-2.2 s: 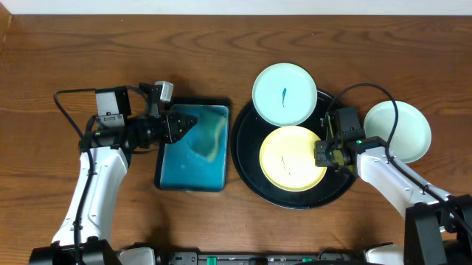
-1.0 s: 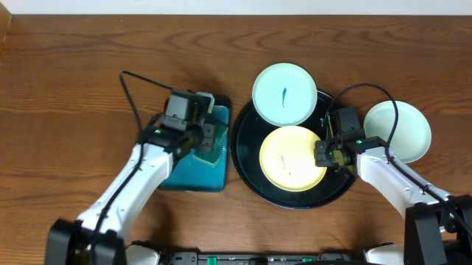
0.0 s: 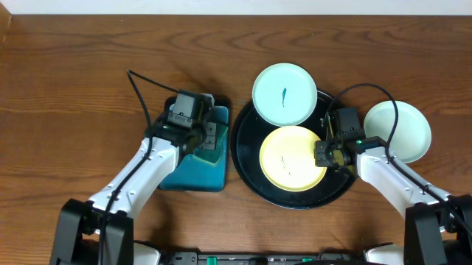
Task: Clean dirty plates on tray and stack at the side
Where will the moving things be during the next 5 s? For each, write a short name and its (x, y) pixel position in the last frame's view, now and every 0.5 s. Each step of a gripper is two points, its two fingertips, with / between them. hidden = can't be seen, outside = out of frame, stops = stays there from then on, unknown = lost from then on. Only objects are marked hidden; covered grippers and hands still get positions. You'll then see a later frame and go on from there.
green and yellow sponge: (209, 143) (209, 143) (210, 140) (209, 133) (202, 125) (198, 124) (196, 123) (196, 115) (194, 106) (193, 102) (193, 102)
robot's left gripper: (210, 125)/(220, 127) (215, 136)/(226, 138) (220, 135)/(222, 135) (219, 127)/(221, 127) (200, 113)/(202, 113) (194, 113)/(196, 113) (194, 118)/(195, 119) (192, 107)/(193, 108) (191, 100)/(192, 101) stops

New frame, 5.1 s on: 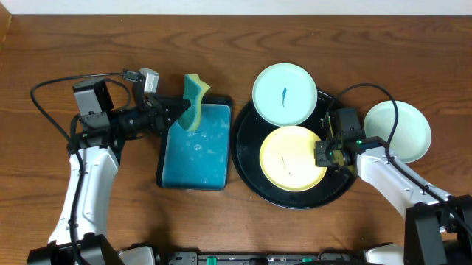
green and yellow sponge: (193, 102) (193, 102) (193, 102) (193, 102) (191, 105) (190, 108) (198, 124) (202, 127) (245, 131) (277, 163) (270, 153)
yellow plate: (293, 158) (293, 158) (293, 158) (293, 158) (293, 158) (293, 158) (293, 158) (293, 158) (279, 160) stops
robot's left gripper: (190, 97)/(191, 98) (190, 97)/(191, 98) (190, 97)/(191, 98) (190, 96)/(191, 97) (190, 96)/(190, 97) (189, 100)/(190, 100) (198, 120)/(200, 120) (198, 119)/(200, 119) (258, 127)/(260, 127) (287, 161)/(289, 162) (264, 145)/(266, 145)
robot's right gripper: (325, 153)/(325, 153) (325, 153)/(325, 153) (325, 153)/(325, 153) (325, 153)/(325, 153) (325, 153)/(325, 153) (325, 153)/(325, 153) (325, 153)/(325, 153) (325, 153)/(325, 153) (310, 156)/(310, 156) stops

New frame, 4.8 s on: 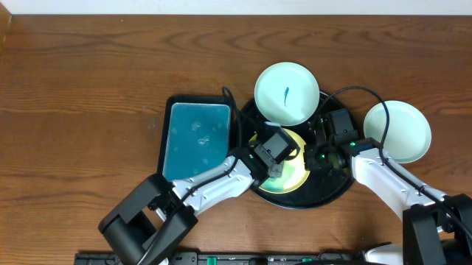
green and yellow sponge: (271, 153) (268, 152) (276, 162) (275, 161) (270, 155) (259, 141) (242, 134) (218, 139) (193, 144) stops
yellow plate: (278, 160) (276, 158) (279, 161) (277, 160) (276, 160) (275, 160) (273, 159) (272, 160) (271, 160) (269, 162) (297, 140)
robot's left gripper: (275, 155)/(276, 155) (272, 149)/(273, 149) (285, 162)/(287, 162) (265, 141)/(267, 141) (295, 171)/(296, 171) (264, 137)/(266, 137) (231, 122)/(233, 122) (197, 129)/(199, 129) (198, 137)/(200, 136) stops
robot's right gripper: (309, 157)/(309, 157) (307, 157)/(307, 157) (309, 157)/(309, 157) (307, 157)/(307, 157) (308, 157)/(308, 157) (306, 157)/(306, 157) (306, 157)/(311, 157) (304, 156)/(304, 156) (301, 155)/(301, 155) (298, 155)/(298, 155) (330, 131)/(330, 131)

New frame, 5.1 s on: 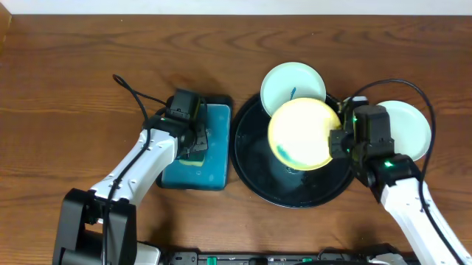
yellow plate: (305, 134) (308, 135) (301, 132) (303, 129) (308, 126) (309, 125) (309, 124) (319, 121) (363, 111) (391, 124) (398, 129)
robot's right gripper: (340, 129)/(340, 129) (341, 127)/(341, 127) (325, 122)/(325, 122) (323, 114)/(323, 114) (324, 113)/(324, 113) (324, 113)/(324, 113) (326, 116)/(326, 116) (348, 121)/(348, 121) (401, 130)/(401, 130) (425, 151)/(425, 151) (415, 135)/(426, 155)

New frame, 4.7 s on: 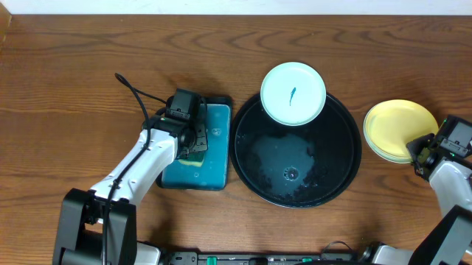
green and yellow sponge: (193, 144) (193, 144) (193, 144) (193, 144) (193, 144) (193, 144) (193, 144) (193, 144) (194, 143) (207, 134) (250, 126)
mint plate with blue stain: (293, 93) (293, 93) (293, 93) (293, 93) (293, 93) (291, 96) (287, 105) (288, 134) (289, 147) stops
robot's left gripper: (198, 137)/(200, 136) (198, 137)/(200, 136) (198, 137)/(200, 136) (198, 137)/(200, 137) (198, 137)/(200, 137) (198, 137)/(200, 136) (198, 137)/(200, 136) (198, 137)/(200, 137) (198, 137)/(200, 137) (201, 122)/(203, 122) (259, 118)/(260, 119)
robot's right gripper: (423, 153)/(423, 153) (402, 111)/(418, 133) (331, 106)/(350, 110) (318, 86)/(348, 86) (315, 90)/(337, 92) (316, 99)/(323, 101) (315, 110)/(315, 110) (322, 138)/(322, 138) (322, 149)/(322, 149) (318, 147)/(318, 147) (318, 147)/(318, 147)

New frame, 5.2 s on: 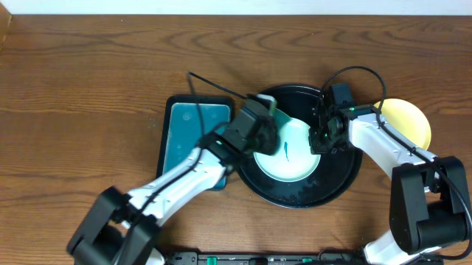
green and yellow sponge: (272, 131) (243, 124) (212, 129) (205, 135) (205, 134) (204, 126) (204, 125) (200, 115) (198, 110) stops
robot's left gripper: (280, 127)/(282, 127) (255, 122)/(257, 122) (205, 117)/(207, 118) (207, 130)/(209, 130) (208, 128)/(210, 128) (206, 118)/(207, 118) (206, 116)/(208, 116) (202, 103)/(203, 103) (196, 101)/(197, 101) stops

